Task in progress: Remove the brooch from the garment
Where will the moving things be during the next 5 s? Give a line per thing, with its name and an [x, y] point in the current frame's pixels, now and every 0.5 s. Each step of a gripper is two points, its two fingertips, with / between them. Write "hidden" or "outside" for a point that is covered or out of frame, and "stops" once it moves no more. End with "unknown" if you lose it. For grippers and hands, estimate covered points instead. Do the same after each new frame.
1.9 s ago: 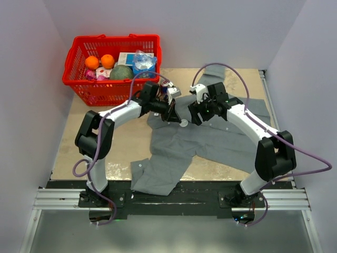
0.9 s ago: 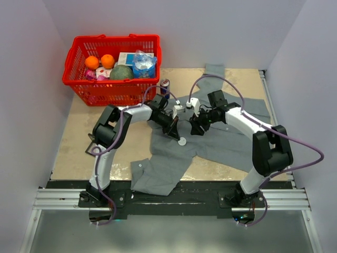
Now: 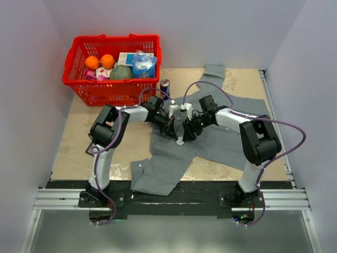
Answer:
robot's right gripper: [183, 140]/[186, 134] [181, 141]/[184, 135] [179, 141]/[182, 136] [178, 139]/[181, 135] [179, 138]/[182, 135] [176, 138]/[180, 135] stops

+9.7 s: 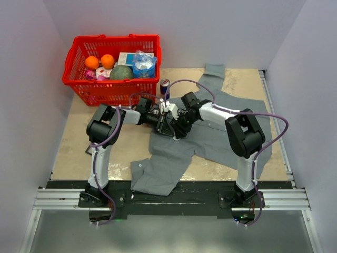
round silver brooch: [176, 137] [177, 136] [177, 135] [177, 135] [177, 134] [177, 133] [175, 130] [173, 131] [173, 127] hidden hidden
grey button-up shirt: [201, 133] [201, 133] [201, 133] [201, 133] [201, 133] [201, 133] [201, 133] [202, 132] [210, 127] stops
robot's left gripper: [174, 135]/[174, 135] [174, 135]/[174, 135] [174, 134]/[174, 134] [174, 134]/[174, 134] [174, 134]/[174, 134] [174, 132]/[174, 132] [172, 129]/[172, 129] [172, 131]/[172, 131] [169, 124]/[169, 124] [107, 113]/[107, 113] [83, 140]/[83, 140]
robot's right gripper: [177, 138]/[179, 133] [177, 138]/[179, 133] [177, 136]/[180, 132] [176, 135]/[179, 131] [179, 116]/[183, 110] [194, 111]/[201, 107] [202, 122]/[206, 117] [216, 125]/[219, 122] [222, 113]/[227, 111] [204, 114]/[210, 109] [201, 113]/[206, 109]

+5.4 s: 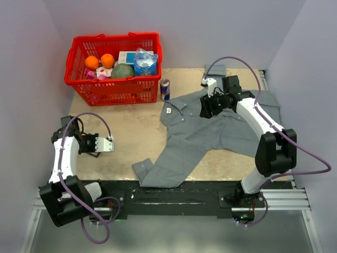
robot's left gripper: [92, 146]/[92, 146] [95, 144]/[95, 144] [90, 148]/[90, 148] [92, 147]/[92, 147] [94, 143]/[94, 143] [94, 144]/[94, 144] [94, 144]/[94, 144] [92, 144]/[93, 147] [92, 145]/[92, 152] [88, 126]/[89, 141] [115, 86]/[128, 101]
robot's right gripper: [200, 116]/[206, 111] [200, 114]/[206, 110] [200, 113]/[206, 109] [200, 116]/[206, 111] [200, 116]/[206, 111] [201, 116]/[207, 111] [201, 116]/[207, 111] [201, 116]/[207, 111] [201, 116]/[207, 111] [200, 116]/[211, 108] [206, 87]/[223, 80]

